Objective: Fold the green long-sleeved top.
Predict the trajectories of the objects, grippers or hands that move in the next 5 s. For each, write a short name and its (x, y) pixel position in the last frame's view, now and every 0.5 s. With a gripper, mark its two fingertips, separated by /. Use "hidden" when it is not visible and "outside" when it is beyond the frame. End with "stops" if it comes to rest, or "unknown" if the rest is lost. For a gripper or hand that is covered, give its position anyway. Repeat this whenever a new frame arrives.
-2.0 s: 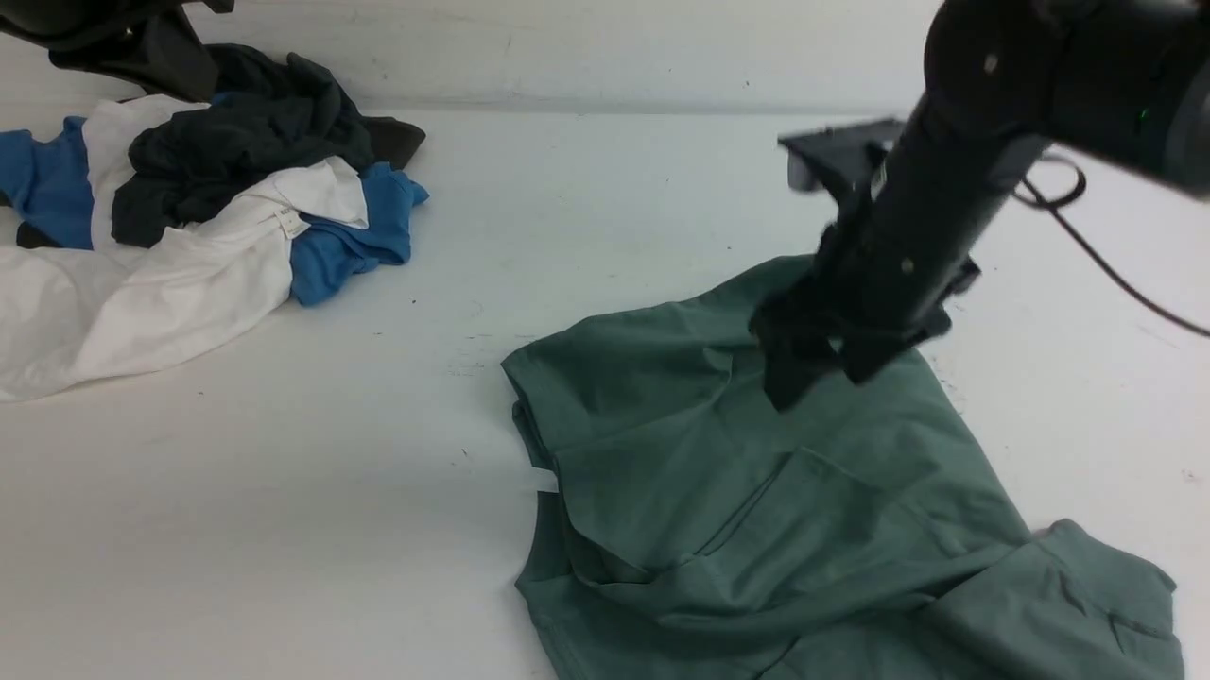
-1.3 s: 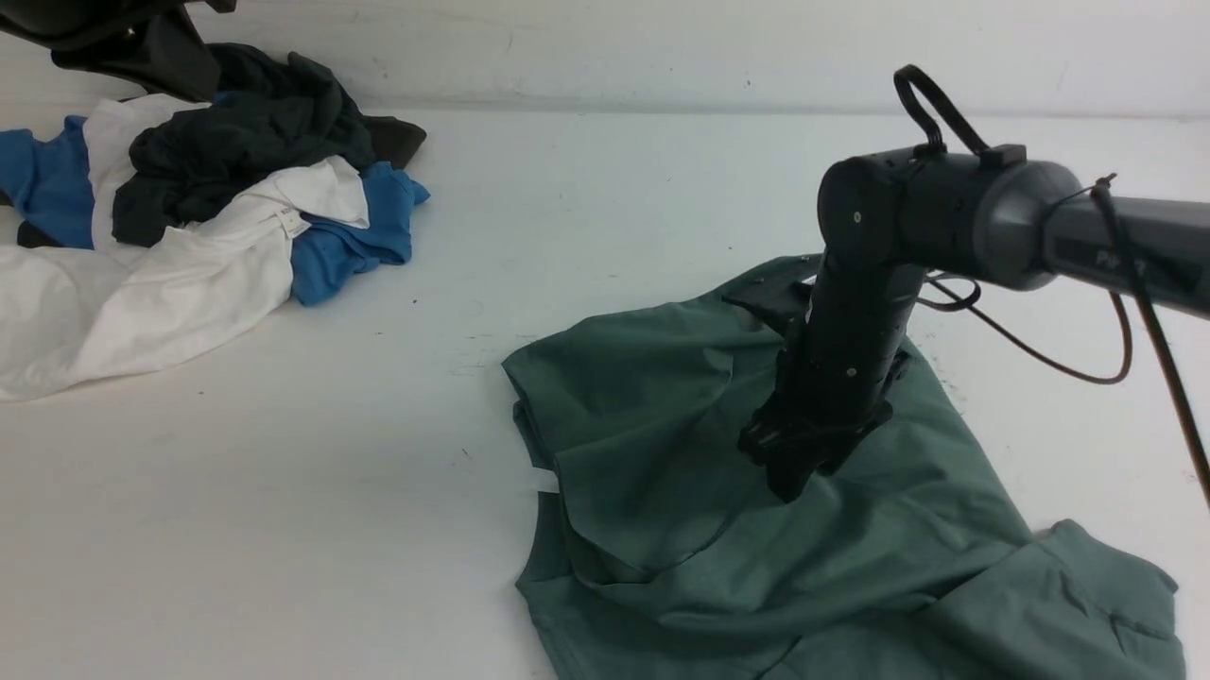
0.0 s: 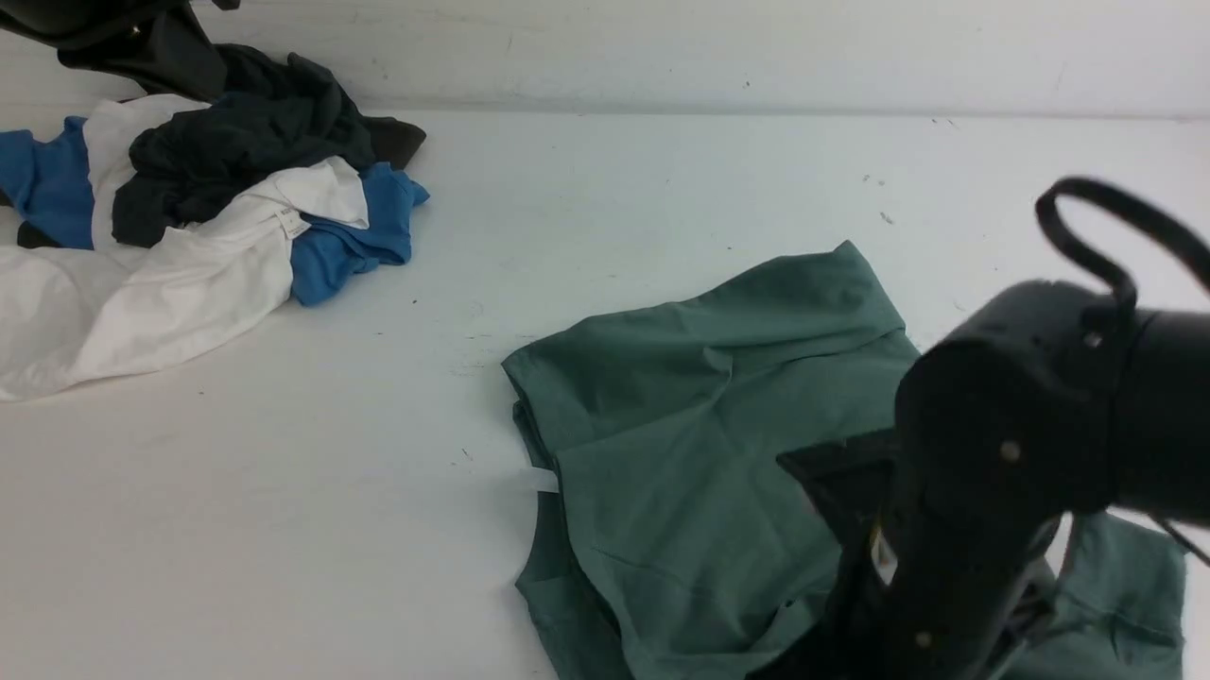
robot's right gripper: outside outside outside/(851, 664) (1052, 641)/(1120, 630) (1073, 650)/(1120, 643) (1113, 652)/(1116, 652) outside (1158, 630)/outside outside outside (959, 379)/(959, 379)

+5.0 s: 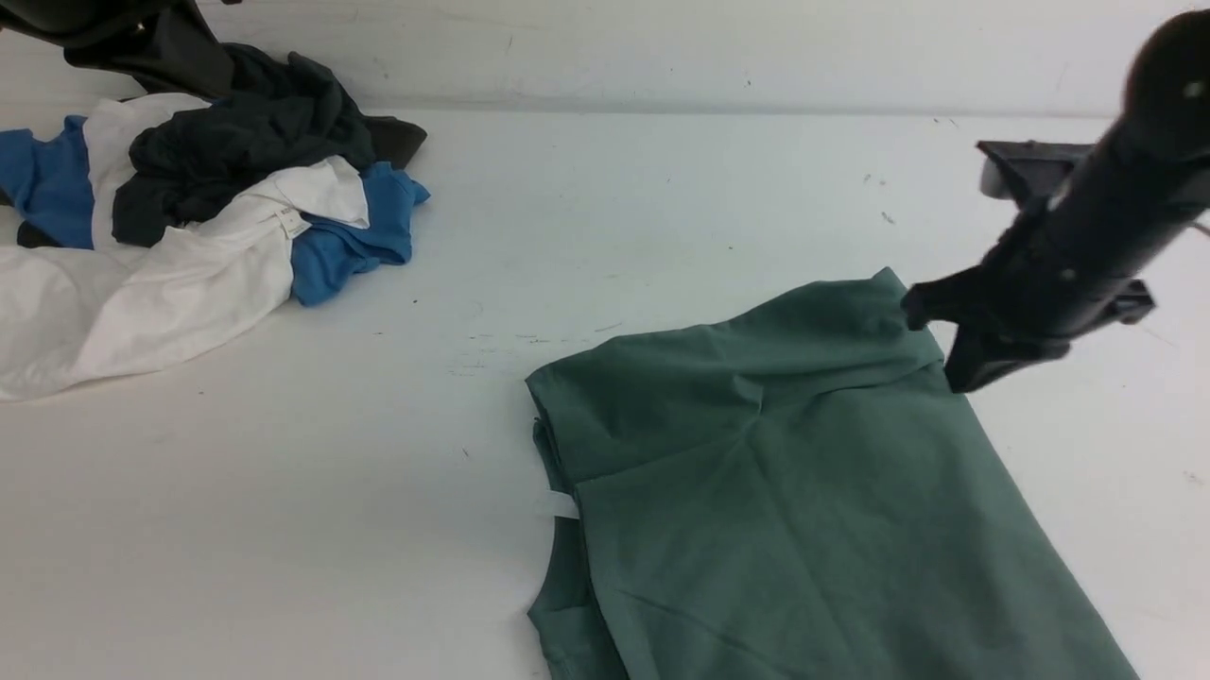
green long-sleeved top: (807, 527) (807, 531) (807, 531) (807, 531) (807, 531) (785, 515) (758, 495) (735, 451) stops
robot's left gripper: (224, 82)/(224, 82) (224, 82)/(224, 82) (224, 82)/(224, 82) (222, 82)/(222, 82) (222, 82)/(222, 82) (222, 82)/(222, 82) (222, 82)/(222, 82) (232, 109)/(232, 109) (274, 207)/(274, 207) (400, 322)/(400, 322) (436, 531)/(437, 531)
robot's right gripper: (959, 379)/(959, 379) (854, 338)/(854, 338) (910, 151)/(910, 151) (1025, 383)/(1026, 383) (1081, 658)/(1141, 652) outside outside (900, 433)/(914, 436) (1017, 522)/(1074, 518) (1020, 587)/(1107, 580) (969, 572)/(1046, 565)

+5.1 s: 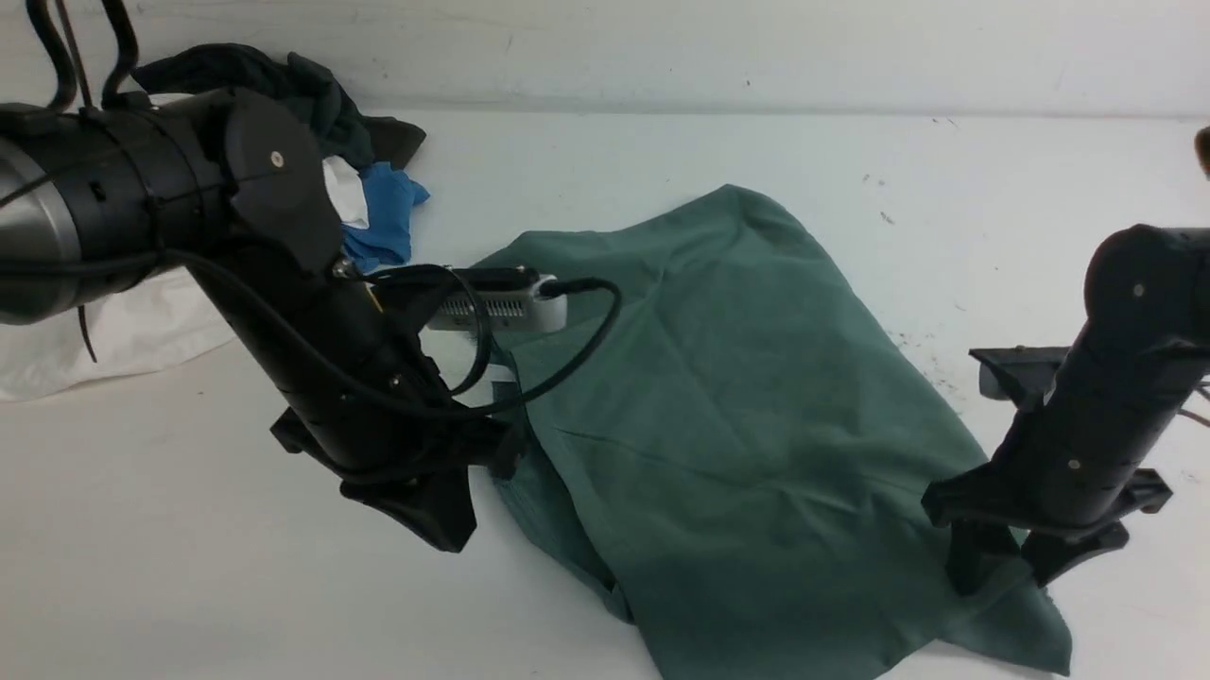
green long-sleeved top: (734, 442) (758, 474) (766, 508) (766, 512) (770, 513) (779, 521) (791, 547) (776, 539) (756, 463) (721, 382) (692, 358)
robot's left gripper: (455, 538)/(456, 539) (439, 542)/(444, 543) (441, 562)/(459, 568) outside outside outside outside outside (602, 455)/(603, 455) (591, 286)/(593, 286) (515, 234)/(545, 215)
robot's right gripper: (964, 580)/(1027, 575) (1022, 642)/(1034, 641) outside outside outside outside outside outside (1045, 497)/(1059, 496) (891, 312)/(902, 312) (843, 211)/(890, 210)

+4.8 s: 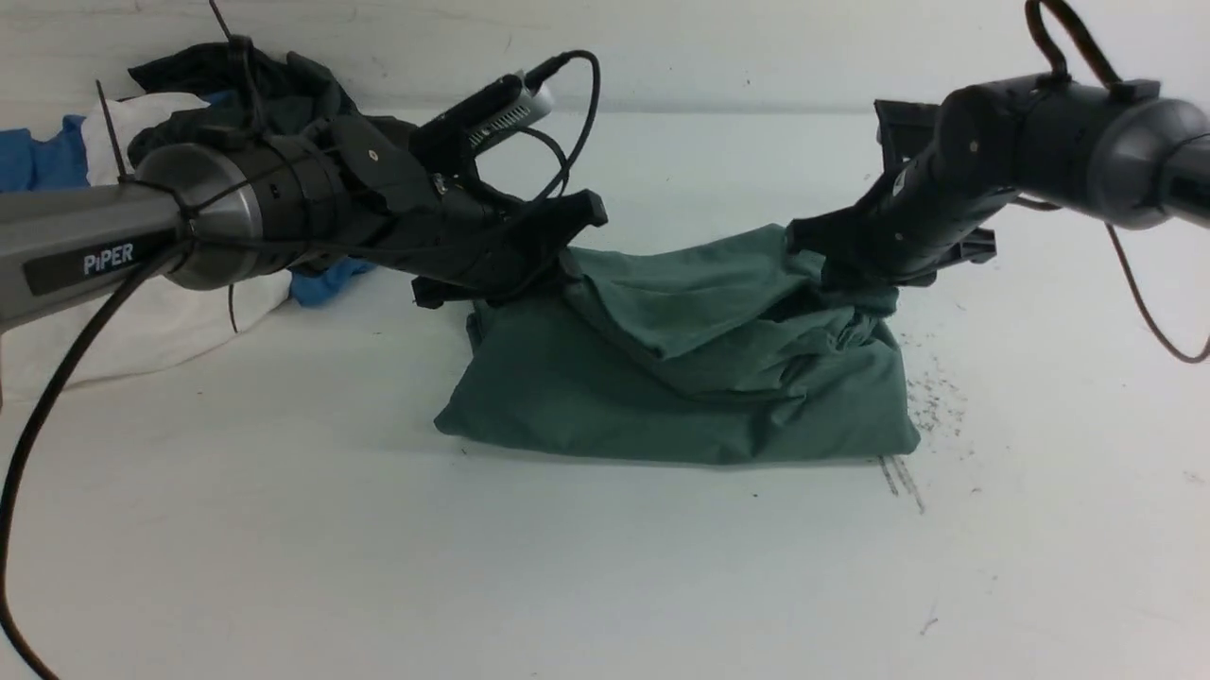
robot's left gripper: (574, 275)/(587, 269) (391, 140)/(421, 120) (397, 158)/(397, 158) (417, 215)/(417, 215) (627, 354)/(627, 354) (628, 272)/(628, 272) (450, 111)/(450, 111) (421, 51)/(421, 51) (461, 47)/(461, 47) (474, 44)/(474, 44) (485, 47)/(485, 47)
robot's right gripper: (830, 278)/(863, 279) (877, 196)/(897, 193) (731, 365)/(731, 365) (805, 201)/(805, 201) (883, 356)/(883, 356) (880, 356)/(880, 356) (992, 264)/(992, 264) outside outside outside outside

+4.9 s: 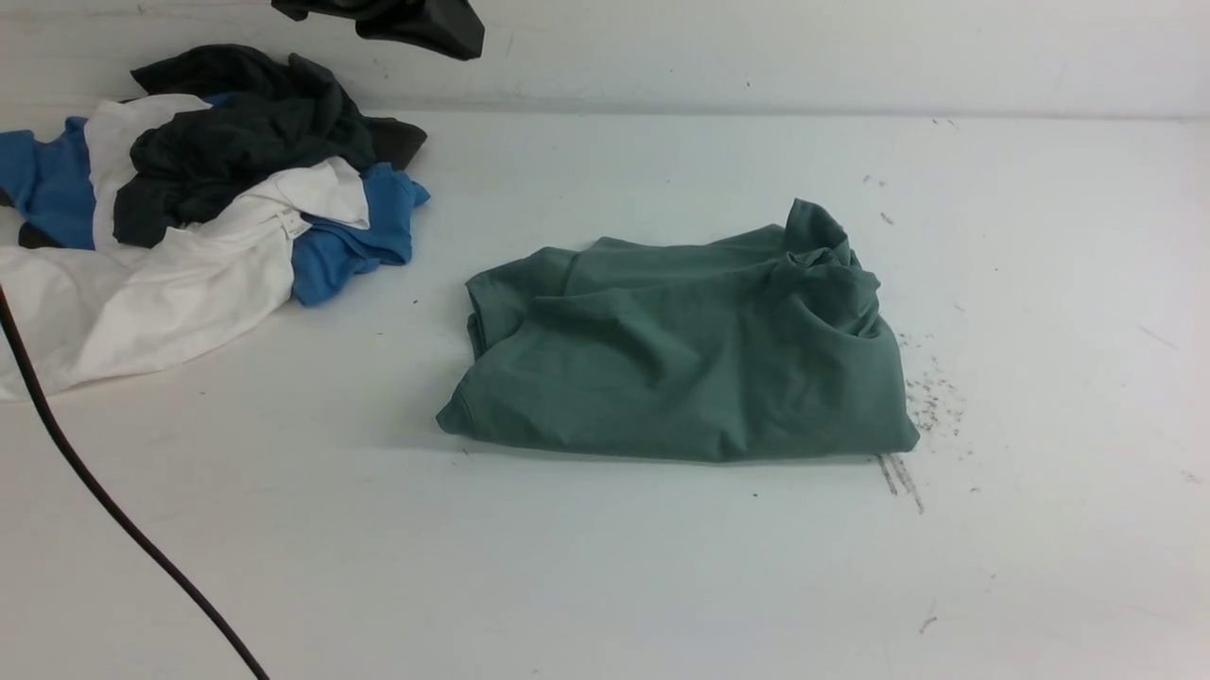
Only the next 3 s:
robot's left gripper: (477, 43)/(477, 43) (509, 118)/(510, 118) (261, 326)/(261, 326) (161, 546)/(161, 546) (155, 507)/(155, 507) (161, 588)/(161, 588) outside

